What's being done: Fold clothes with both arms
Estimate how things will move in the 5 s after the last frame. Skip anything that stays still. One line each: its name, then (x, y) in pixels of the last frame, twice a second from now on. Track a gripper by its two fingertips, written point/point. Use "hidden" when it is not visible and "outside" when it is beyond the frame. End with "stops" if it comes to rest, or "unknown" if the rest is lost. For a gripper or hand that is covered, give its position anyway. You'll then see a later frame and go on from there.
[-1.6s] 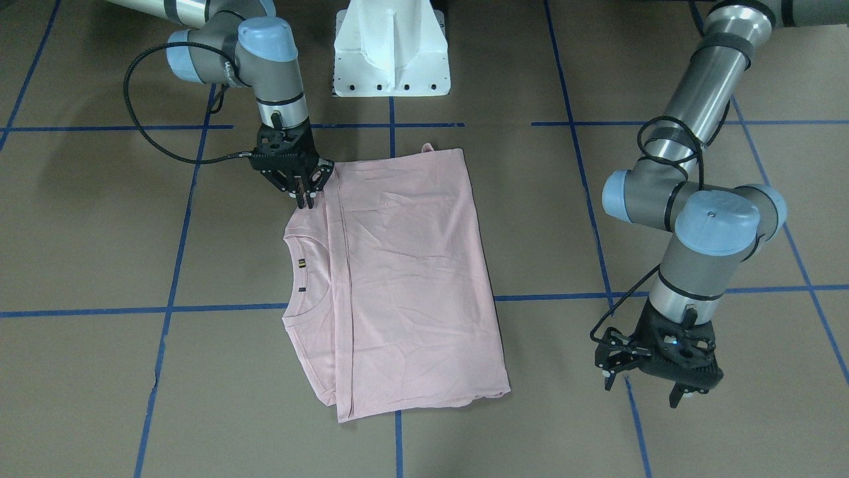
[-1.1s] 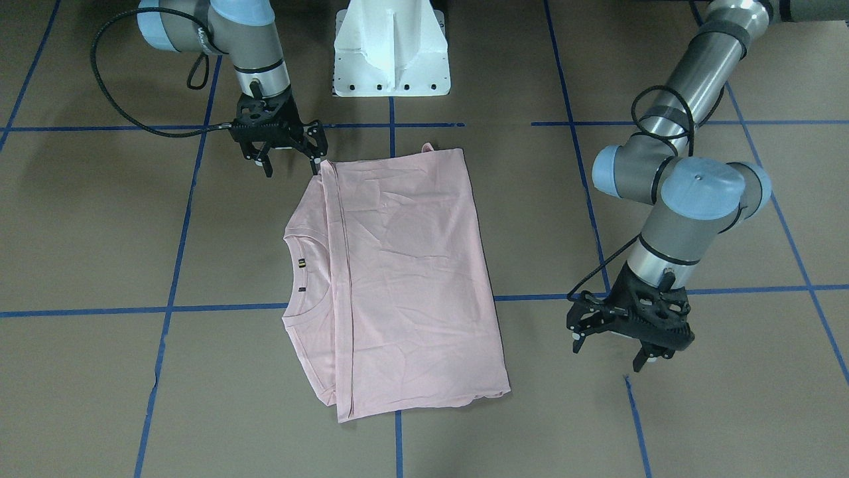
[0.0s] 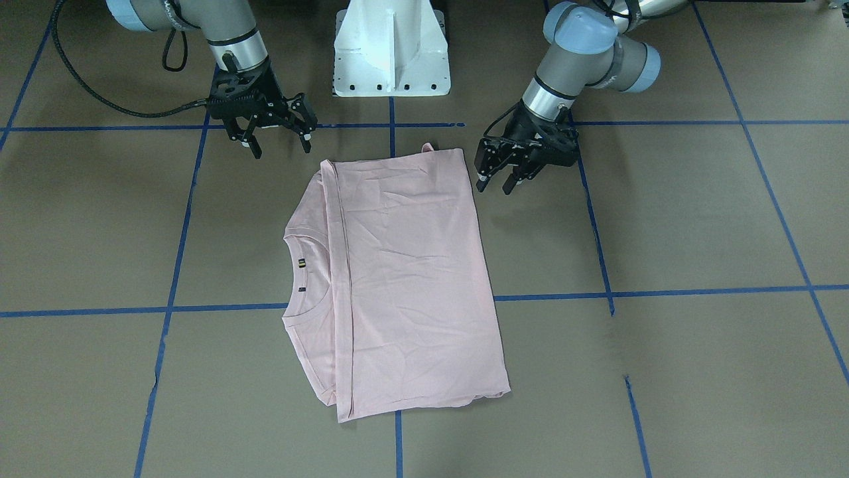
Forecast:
robot's left gripper: (503, 194)/(479, 191) (486, 177)/(461, 176) (474, 169)/(451, 168) (468, 162)/(447, 161) (466, 159)/(446, 158) (463, 157)/(447, 156) (460, 154)/(446, 154) (454, 154)/(453, 154) (449, 150)/(449, 150) stops
robot's right gripper: (307, 151)/(262, 157) (307, 152)/(262, 157) (307, 152)/(262, 158) (307, 152)/(262, 158) (307, 152)/(262, 158) (306, 153)/(261, 158) (306, 153)/(261, 158) (308, 154)/(263, 159) (336, 167)/(301, 167) (341, 171)/(312, 168) (337, 174)/(314, 172)

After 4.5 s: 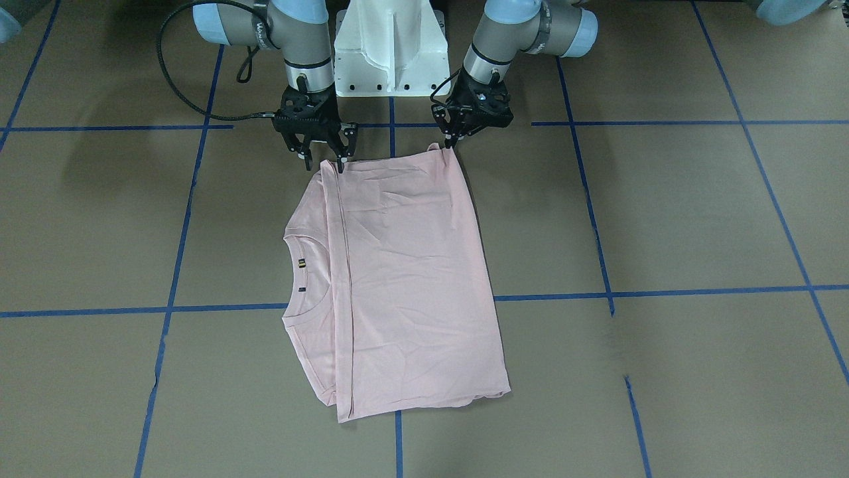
pink t-shirt: (397, 283) (397, 283) (397, 283) (397, 283) (397, 283) (397, 283) (397, 283) (397, 283) (397, 282) (397, 281) (395, 247)
robot's left gripper: (447, 147)/(447, 147) (448, 147)/(448, 147) (449, 147)/(449, 147) (449, 147)/(448, 147) (449, 147)/(448, 147) (449, 147)/(448, 147) (448, 147)/(448, 147) (448, 147)/(448, 147) (449, 147)/(448, 147) (447, 143)/(446, 143) (446, 119)/(446, 119)
robot's right gripper: (340, 171)/(312, 169) (337, 174)/(315, 173) (335, 178)/(316, 176) (334, 180)/(316, 178) (330, 181)/(322, 180) (331, 183)/(317, 182) (338, 181)/(309, 178) (337, 183)/(313, 181) (329, 183)/(326, 183) (330, 181)/(328, 181) (332, 160)/(329, 160)

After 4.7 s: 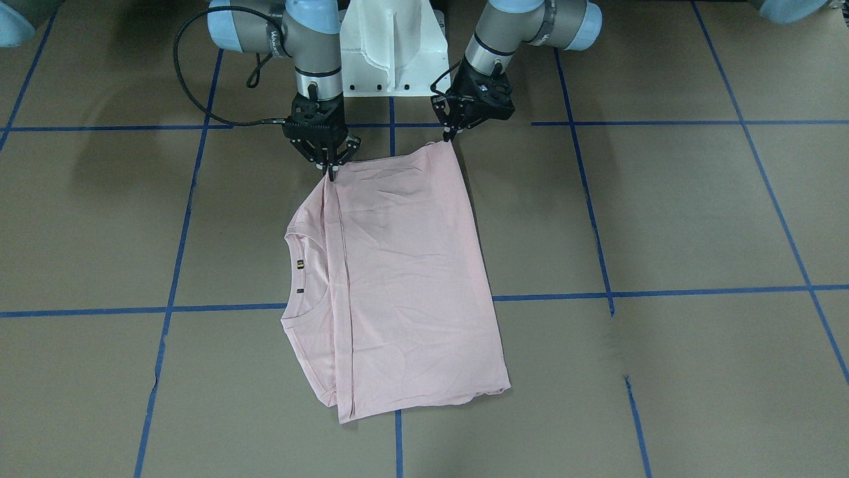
pink t-shirt: (397, 280) (394, 232) (392, 183) (395, 201) (399, 230) (394, 237) (391, 243) stops
robot's left gripper: (446, 140)/(445, 140) (450, 92)/(449, 92) (463, 38)/(462, 38) (479, 121)/(479, 121) (490, 206)/(489, 206) (496, 248)/(495, 248) (518, 271)/(507, 270) (597, 274)/(544, 263) (777, 239)/(700, 218) outside outside
robot's right gripper: (331, 179)/(329, 179) (329, 135)/(326, 135) (317, 93)/(314, 93) (323, 149)/(320, 149) (338, 227)/(335, 227) (345, 270)/(342, 270) (348, 290)/(324, 288) (332, 286)/(274, 287) (191, 231)/(116, 241) outside outside

